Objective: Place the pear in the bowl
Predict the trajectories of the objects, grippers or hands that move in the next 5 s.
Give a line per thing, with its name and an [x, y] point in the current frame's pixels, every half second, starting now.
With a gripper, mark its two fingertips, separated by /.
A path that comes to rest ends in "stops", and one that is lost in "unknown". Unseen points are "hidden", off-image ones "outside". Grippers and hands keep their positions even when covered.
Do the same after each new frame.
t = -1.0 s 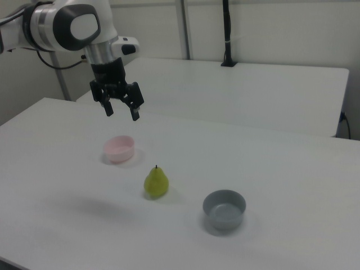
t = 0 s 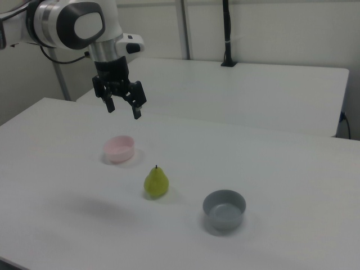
green pear: [156, 182] [156, 182] [156, 182] [156, 182] [157, 182] [158, 180] [147, 161] [132, 136] [118, 115] [119, 125] [119, 136]
gripper: [138, 117]/[114, 112] [146, 128]/[120, 124] [162, 158]/[137, 155] [165, 179]/[141, 177] [166, 185]/[145, 184] [166, 185]/[147, 185] [163, 161]/[143, 161] [156, 132]/[135, 132] [123, 118]/[107, 116] [117, 122]/[104, 120] [124, 141]/[111, 139]

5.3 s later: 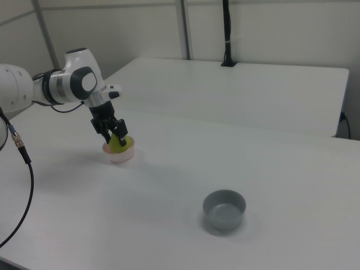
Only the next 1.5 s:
gripper: [123, 146]/[111, 144] [124, 145]/[110, 142] [128, 125]/[110, 122] [132, 110]/[111, 106]

